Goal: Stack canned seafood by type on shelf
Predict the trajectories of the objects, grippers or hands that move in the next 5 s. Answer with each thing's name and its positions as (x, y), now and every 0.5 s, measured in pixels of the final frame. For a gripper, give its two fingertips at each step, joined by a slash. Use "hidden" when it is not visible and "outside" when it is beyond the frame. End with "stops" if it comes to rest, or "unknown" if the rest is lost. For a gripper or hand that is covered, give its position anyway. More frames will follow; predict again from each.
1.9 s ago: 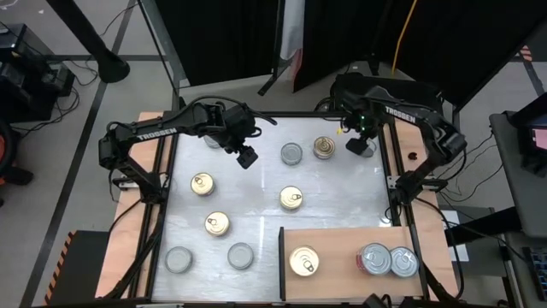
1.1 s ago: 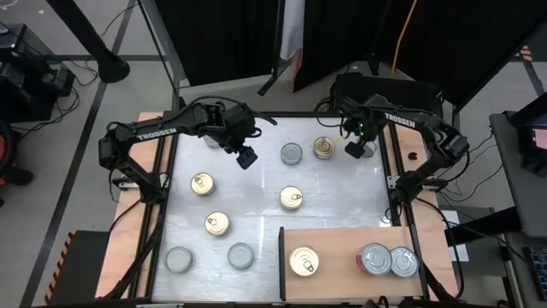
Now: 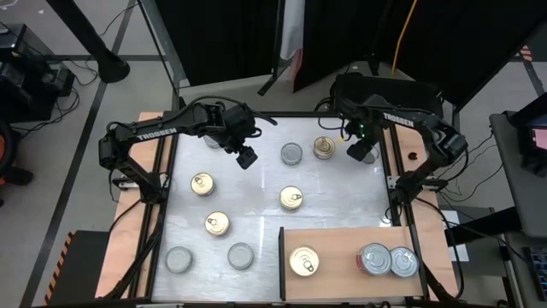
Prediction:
silver can: (368, 154) (356, 166) (372, 180) (354, 233) (343, 262) stops
robot's left gripper: (245, 150)/(252, 159) (245, 155)/(253, 164) (246, 175)/(256, 182) (248, 178)/(258, 185) (248, 177)/(258, 185) (249, 176)/(258, 185) (249, 176)/(258, 184) (267, 160)/(273, 172) (280, 152)/(280, 152) (284, 156)/(284, 156) (276, 161)/(276, 161)
robot's right gripper: (368, 151)/(372, 147) (363, 163)/(366, 161) (379, 178)/(376, 175) (359, 231)/(356, 227) (346, 260)/(344, 254) (349, 263)/(346, 255) (347, 259)/(343, 245) (341, 180)/(344, 164) (360, 109)/(371, 103) (346, 100)/(361, 96) (340, 99)/(355, 95)

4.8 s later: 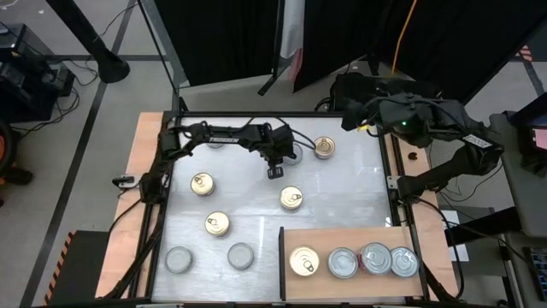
silver can: (291, 154) (291, 154) (291, 154) (285, 156) (277, 158) (277, 160) (278, 158) hidden (306, 198) (313, 211) (324, 231)
robot's left gripper: (280, 161)/(280, 161) (283, 152)/(283, 153) (282, 156)/(282, 156) (280, 160)/(280, 160) (262, 166)/(262, 166) (267, 153)/(277, 160) (273, 149)/(286, 157) (280, 161)/(286, 165) (299, 174)/(299, 184) (322, 213)/(320, 226) (336, 246)/(330, 252)
robot's right gripper: (341, 98)/(356, 94) (340, 100)/(354, 96) (339, 103)/(353, 98) (337, 105)/(352, 99) (335, 113)/(348, 107) (335, 115)/(348, 108) (335, 124)/(347, 115) (343, 139)/(354, 129) (367, 128)/(379, 117) (373, 123)/(385, 112) (366, 132)/(379, 125)

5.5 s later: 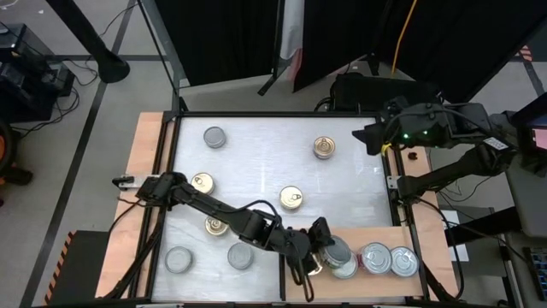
silver can: (335, 252) (337, 253) (339, 252) (340, 255) (342, 257) stops
robot's left gripper: (334, 244)/(327, 249) (335, 245)/(328, 250) (341, 239)/(330, 248) (340, 238)/(328, 248) (341, 241)/(329, 252) (345, 228)/(335, 242) (248, 129)/(256, 141) (210, 103)/(217, 107) (211, 134)/(217, 137) (205, 145)/(211, 148) (207, 142)/(212, 144)
robot's right gripper: (353, 133)/(363, 128) (350, 134)/(361, 128) (350, 135)/(361, 128) (351, 135)/(362, 128) (351, 136)/(362, 129) (351, 136)/(362, 129) (351, 140)/(361, 133) (347, 200)/(350, 192) (334, 224)/(337, 220) (326, 190)/(328, 189) (327, 183)/(329, 182)

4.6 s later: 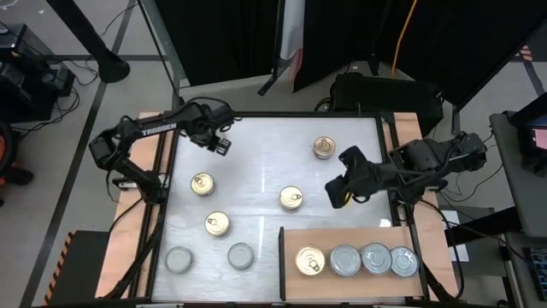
robot's left gripper: (205, 144)/(211, 147) (208, 142)/(212, 143) (210, 144)/(211, 144) (209, 147)/(210, 147) (211, 147)/(211, 147) (206, 149)/(206, 149) (209, 148)/(209, 148) (209, 148)/(209, 148) (202, 159)/(202, 160) (201, 148)/(205, 151) (188, 134)/(192, 153)
robot's right gripper: (327, 189)/(328, 188) (329, 183)/(331, 182) (342, 174)/(344, 172) (343, 164)/(345, 163) (343, 159)/(344, 157) (344, 155)/(345, 154) (343, 152)/(345, 151) (343, 153)/(344, 152) (342, 153)/(344, 152) (342, 153)/(344, 151) (335, 152)/(336, 150)

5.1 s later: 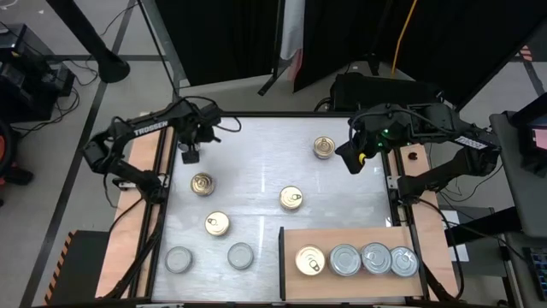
silver can: hidden hidden hidden hidden (277, 97) (285, 127) (301, 150) (318, 167) (320, 190) (321, 209) (322, 212)
robot's left gripper: (188, 137)/(190, 156) (195, 134)/(194, 153) (199, 144)/(200, 152) (237, 128)/(242, 133) (268, 96)/(268, 94) (277, 133)/(277, 129) (289, 146)/(289, 141) (313, 182)/(314, 179) (307, 194)/(308, 195) (312, 205)/(313, 206) (313, 200)/(314, 204)
robot's right gripper: (335, 152)/(336, 150) (335, 152)/(336, 151) (332, 150)/(333, 148) (349, 131)/(349, 129) (317, 137)/(318, 123) (318, 151)/(319, 132) (344, 147)/(346, 132) (354, 194)/(352, 193) (341, 207)/(342, 206) (332, 210)/(333, 207) (335, 211)/(335, 209)

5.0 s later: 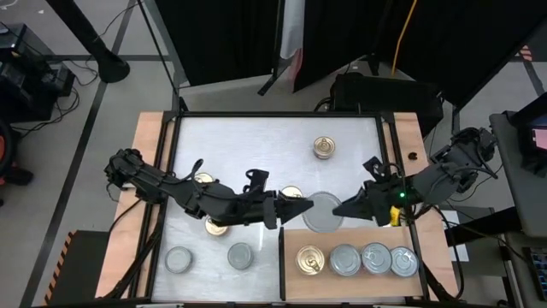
silver can: (322, 212) (381, 256) (362, 271) (350, 266) (349, 263) (347, 258) stops
robot's left gripper: (313, 200)/(314, 204) (306, 183)/(308, 188) (305, 180)/(308, 184) (304, 186)/(306, 191) (304, 188)/(306, 195) (304, 189)/(306, 196) (304, 190)/(307, 200) (267, 272)/(272, 282) (259, 299)/(264, 302) (245, 287)/(247, 288) (229, 267)/(231, 267)
robot's right gripper: (335, 211)/(335, 209) (390, 248)/(385, 242) (369, 268)/(366, 259) (358, 263)/(355, 255) (355, 259)/(352, 251) (357, 260)/(352, 244) (367, 254)/(362, 236) (378, 207)/(375, 192) (371, 180)/(372, 166) (376, 181)/(378, 166) (376, 180)/(378, 166)

